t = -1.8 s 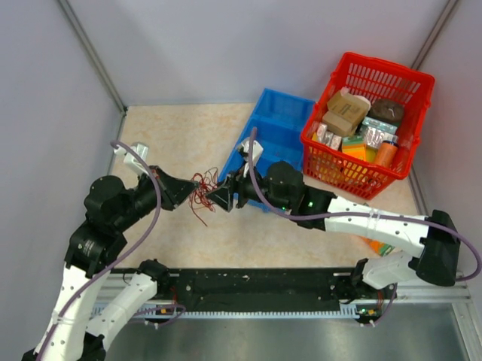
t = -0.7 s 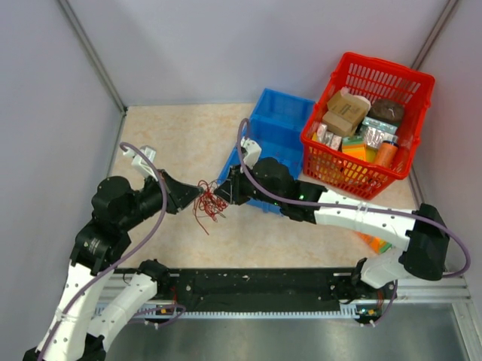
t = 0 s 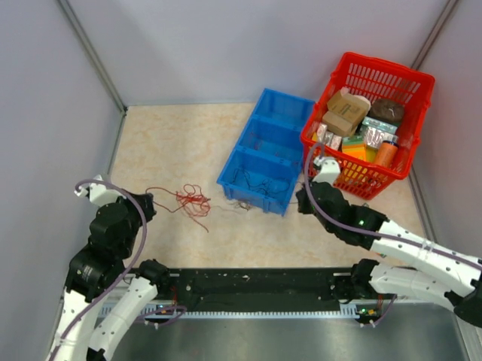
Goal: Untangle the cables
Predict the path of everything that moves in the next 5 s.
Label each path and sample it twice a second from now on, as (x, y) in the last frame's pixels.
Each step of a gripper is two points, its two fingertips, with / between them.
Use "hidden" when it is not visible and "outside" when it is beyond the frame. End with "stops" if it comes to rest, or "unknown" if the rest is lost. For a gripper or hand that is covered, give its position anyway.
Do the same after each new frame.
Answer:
red cable: (191, 204) (153, 220) (176, 220) (188, 222) stops
red cable: (185, 202) (153, 218) (176, 218) (187, 220) stops
thin dark brown cable: (242, 205) (345, 223) (306, 229) (272, 216) (266, 202) (262, 193) (259, 190) (261, 189) (261, 187) (261, 184) (263, 179)
thin orange cable: (192, 201) (154, 217) (176, 215) (187, 216) stops
robot's left gripper: (149, 195)/(149, 195) (147, 195)/(147, 195) (155, 204)/(176, 195) (215, 196)/(224, 203) (246, 211)/(252, 221) (257, 210)/(265, 221) (259, 205)/(272, 223) (262, 203)/(275, 218) (259, 196)/(274, 211) (269, 199)/(273, 203) (238, 208)/(238, 208)
robot's right gripper: (297, 192)/(297, 192) (335, 188)/(335, 188) (285, 196)/(285, 196) (279, 183)/(279, 183) (269, 169)/(269, 169) (267, 156)/(267, 156) (265, 150)/(265, 150) (264, 148)/(264, 148) (264, 148)/(264, 148) (264, 146)/(264, 146) (320, 116)/(320, 116)

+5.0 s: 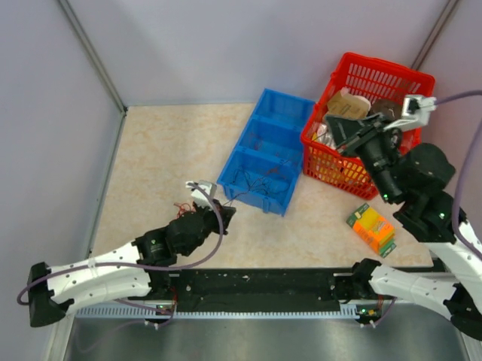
thin dark brown cable: (264, 179) (255, 174) (253, 183) (252, 188) (252, 206) (256, 227) (261, 238) (266, 244) (255, 243) (250, 218) (269, 130)
robot's left gripper: (234, 208)/(234, 208) (175, 203)/(175, 203) (159, 199)/(159, 199) (131, 198)/(131, 198) (144, 195)/(144, 195) (220, 226)/(220, 226) (233, 231)/(240, 233) (228, 224)/(240, 228) (217, 224)/(230, 228) (202, 204)/(215, 209) (189, 206)/(203, 210)
robot's right gripper: (327, 114)/(327, 114) (371, 123)/(371, 123) (374, 134)/(374, 134) (386, 152)/(386, 152) (361, 159)/(361, 159) (298, 221)/(298, 221) (281, 236)/(292, 236) (251, 240)/(261, 238) (243, 233)/(243, 233) (248, 193)/(248, 193) (279, 61)/(279, 61)

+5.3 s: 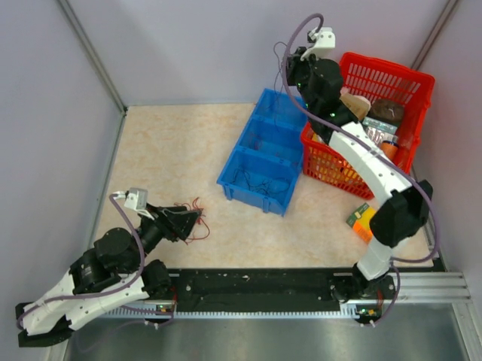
red cable: (191, 221) (191, 221) (191, 221) (191, 221) (191, 221) (191, 221) (191, 221) (192, 221) (193, 221) (195, 221) (199, 214)
thin dark brown cable: (279, 81) (281, 81) (285, 80) (284, 81) (284, 96) (282, 104) (281, 103) (280, 107) (280, 111) stops
robot's left gripper: (186, 207)/(199, 210) (180, 206)/(194, 209) (180, 204)/(195, 208) (183, 202)/(199, 206) (191, 204)/(210, 208) (201, 206)/(221, 209) (193, 205)/(213, 203) (171, 210)/(189, 197) (174, 223)/(184, 212) (189, 215)/(189, 215) (186, 202)/(186, 202)
robot's right gripper: (284, 58)/(284, 58) (285, 54)/(285, 54) (283, 72)/(283, 72) (290, 40)/(290, 40) (283, 82)/(283, 82) (282, 94)/(282, 94) (281, 99)/(284, 99) (268, 107)/(290, 101) (215, 233)/(227, 219) (207, 229)/(220, 217) (211, 219)/(211, 219)

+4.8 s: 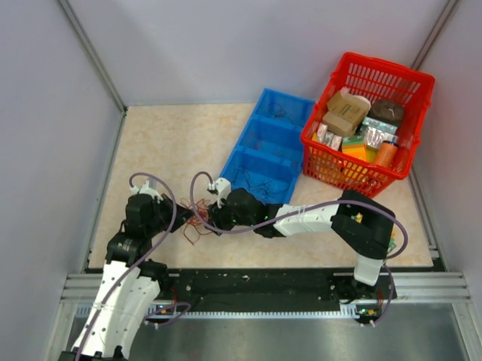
red cable: (197, 221) (207, 207) (247, 217) (256, 216) (256, 212) (258, 205) (315, 227) (342, 243) (332, 247) (323, 251) (319, 252)
red cable: (197, 217) (201, 203) (248, 211) (259, 209) (261, 205) (278, 195) (332, 212) (348, 229) (323, 239) (298, 250) (290, 253)
thin orange cable: (197, 216) (201, 202) (242, 212) (246, 214) (240, 214) (227, 213) (163, 197) (144, 192) (179, 199) (214, 205) (225, 207)
robot's left gripper: (194, 212)/(194, 212) (150, 186)/(150, 186) (174, 210)/(185, 202) (208, 202)/(218, 202) (230, 214)/(231, 214) (209, 214)/(209, 214) (140, 198)/(140, 198) (144, 188)/(144, 188) (167, 170)/(167, 170) (202, 180)/(202, 180) (213, 188)/(213, 188)
robot's right gripper: (206, 225)/(212, 219) (242, 216)/(242, 216) (251, 194)/(251, 194) (241, 201)/(241, 201) (247, 201)/(247, 201) (325, 166)/(325, 166) (391, 166)/(391, 166) (316, 185)/(316, 185) (274, 234)/(288, 223) (238, 197)/(248, 178) (220, 201)/(221, 200)

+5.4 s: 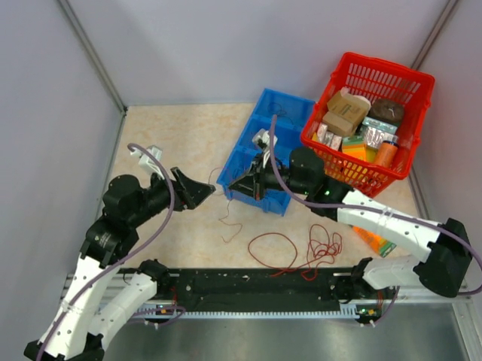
red cable: (319, 252) (319, 252) (319, 252) (319, 252) (319, 252) (318, 252) (280, 244) (260, 241) (256, 242) (252, 242) (249, 241)
red cable: (290, 253) (290, 253) (290, 253) (290, 253) (290, 253) (289, 253) (266, 231) (253, 224) (238, 220) (224, 213) (225, 214)
thin orange cable: (225, 207) (249, 133) (266, 133) (270, 142) stops
robot's left gripper: (198, 187)/(213, 186) (180, 188)/(198, 187) (181, 190)/(200, 189) (202, 198)/(218, 198) (233, 214)/(245, 214) (232, 212)/(245, 212) (232, 205)/(243, 207) (234, 196)/(240, 207) (222, 190)/(222, 190) (159, 159)/(159, 159) (109, 148)/(109, 148)
robot's right gripper: (228, 185)/(228, 185) (270, 94)/(270, 94) (274, 129)/(280, 127) (278, 158)/(296, 149) (308, 221)/(323, 221) (324, 230)/(325, 230) (277, 197)/(277, 197) (247, 195)/(247, 195) (236, 201)/(237, 199) (209, 238)/(211, 234) (223, 224)/(223, 224)

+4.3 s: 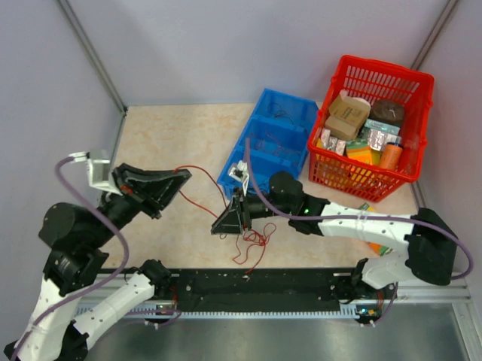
red cable: (224, 212) (225, 214) (226, 215) (241, 212) (243, 212) (240, 211) (242, 207) (250, 199) (246, 202) (241, 205) (235, 206)
robot's left gripper: (189, 170)/(189, 170) (100, 151)/(100, 151) (205, 168)/(205, 168) (236, 191)/(236, 191) (245, 197)/(245, 197) (246, 195)/(246, 195) (249, 199)/(249, 200) (249, 207)/(249, 207) (249, 203)/(249, 203) (244, 197)/(244, 197) (237, 192)/(237, 192)
robot's right gripper: (211, 230)/(212, 227) (215, 230)/(215, 230) (235, 209)/(235, 209) (249, 200)/(249, 200) (246, 194)/(246, 194) (246, 191)/(246, 191) (247, 185)/(247, 185) (239, 182)/(241, 182) (253, 207)/(259, 194) (236, 219)/(241, 207) (229, 210)/(229, 210)

